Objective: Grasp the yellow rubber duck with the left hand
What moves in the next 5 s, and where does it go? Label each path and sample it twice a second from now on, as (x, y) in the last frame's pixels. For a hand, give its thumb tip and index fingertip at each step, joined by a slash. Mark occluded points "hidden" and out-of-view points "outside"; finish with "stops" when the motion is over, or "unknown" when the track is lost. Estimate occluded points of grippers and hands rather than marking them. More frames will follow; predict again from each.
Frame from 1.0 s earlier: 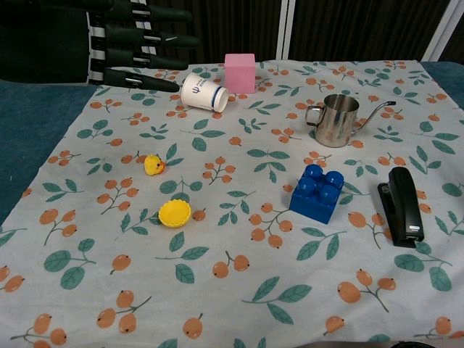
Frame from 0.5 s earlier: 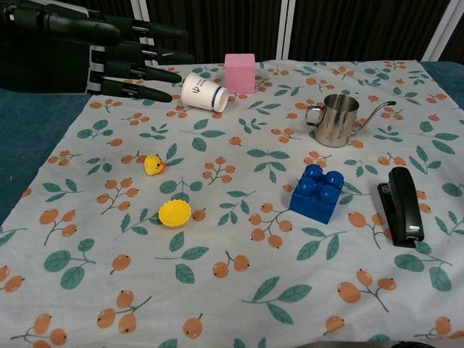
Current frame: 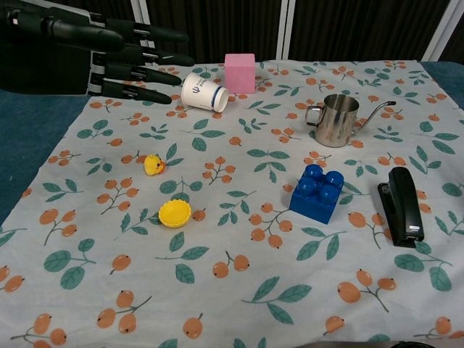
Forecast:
yellow rubber duck: (154, 165) (154, 165) (154, 165) (154, 165) (154, 165) (154, 165) (154, 165) (152, 160) (166, 164) (173, 202) (175, 208)
five-fingered robot hand: (122, 43)/(187, 38) (121, 84)/(178, 55) (106, 131)/(148, 69) (99, 155)/(120, 113) (122, 167)/(136, 137) (140, 174)/(149, 151) (149, 175)/(155, 157) (149, 169)/(154, 151) (162, 174)/(171, 155) (165, 214)/(179, 194) (167, 218)/(182, 199)

